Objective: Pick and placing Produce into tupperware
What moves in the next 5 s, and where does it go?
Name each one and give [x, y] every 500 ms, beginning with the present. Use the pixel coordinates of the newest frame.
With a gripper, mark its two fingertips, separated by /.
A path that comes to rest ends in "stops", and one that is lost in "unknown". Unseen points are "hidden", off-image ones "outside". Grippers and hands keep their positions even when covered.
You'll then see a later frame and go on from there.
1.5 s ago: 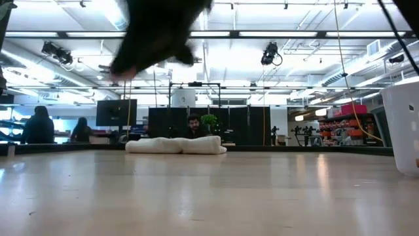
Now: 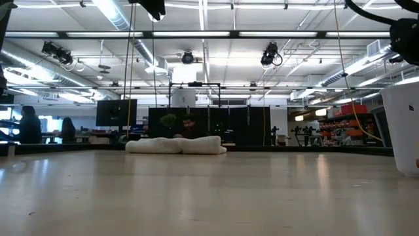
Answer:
robot's left gripper: [159, 20]/[164, 15] [158, 16]/[161, 11] outside outside [118, 12]/outside [121, 35]/[120, 23] [122, 66]/[123, 56] [116, 103]/[120, 96] [119, 101]/[122, 94] stops
robot's right gripper: outside outside outside outside outside outside/[344, 7] [341, 19]/[331, 40] [335, 42]/[328, 62] stops

